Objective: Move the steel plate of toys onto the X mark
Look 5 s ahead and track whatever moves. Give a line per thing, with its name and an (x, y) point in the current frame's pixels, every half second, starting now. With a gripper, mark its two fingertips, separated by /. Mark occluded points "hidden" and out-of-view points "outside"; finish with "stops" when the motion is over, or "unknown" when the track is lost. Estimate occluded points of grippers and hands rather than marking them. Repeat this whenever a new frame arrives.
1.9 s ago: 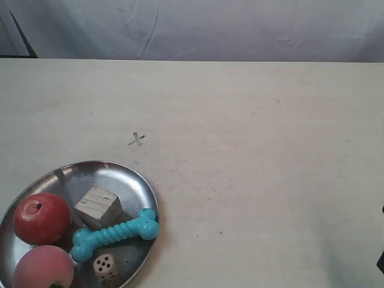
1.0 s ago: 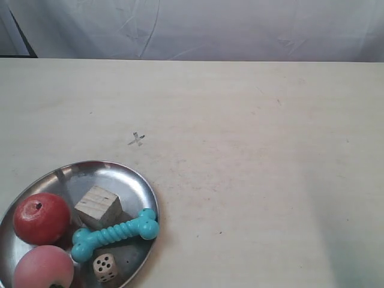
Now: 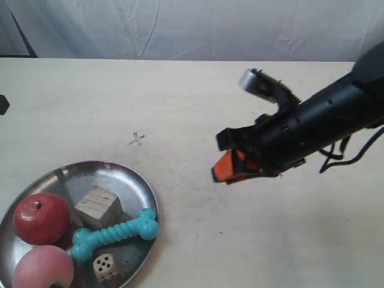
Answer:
steel plate of toys: (78, 229) (78, 229) (78, 229) (78, 229) (77, 229) (74, 229) (75, 227) (76, 225) (90, 204) (114, 170) (138, 136)
robot's left gripper: outside outside/(15, 174) outside/(19, 184) (8, 197)/(27, 199) (17, 198)/(34, 200) (23, 201)/(40, 201) (26, 197)/(32, 197) (25, 194)/(31, 194) (37, 162)/(43, 163) (75, 124)/(80, 124) (88, 123)/(94, 124)
robot's right gripper: (221, 173)/(230, 174) (157, 226)/(187, 230) (131, 268)/(164, 271) (131, 250)/(163, 259) (122, 263)/(154, 275) (115, 255)/(143, 267) (128, 264)/(133, 266) (135, 259)/(139, 261) (146, 220)/(149, 223) (180, 141)/(181, 142) (190, 146)/(192, 147)

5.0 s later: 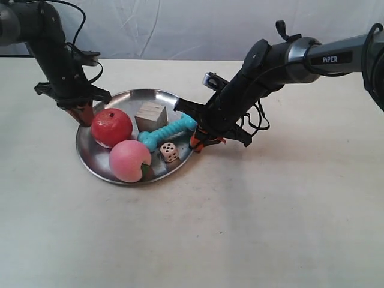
robot's left gripper: (88, 123)/(94, 124) (85, 118)/(109, 120) (46, 79)/(62, 84) (37, 14)/(37, 14) outside outside outside outside outside stops
robot's right gripper: (190, 146)/(192, 147) (187, 145)/(202, 151) (224, 125)/(233, 127) (271, 46)/(271, 46) (312, 118)/(312, 118) (311, 131)/(312, 131) (311, 132)/(312, 132) (311, 132)/(312, 132) (311, 132)/(312, 132) outside outside

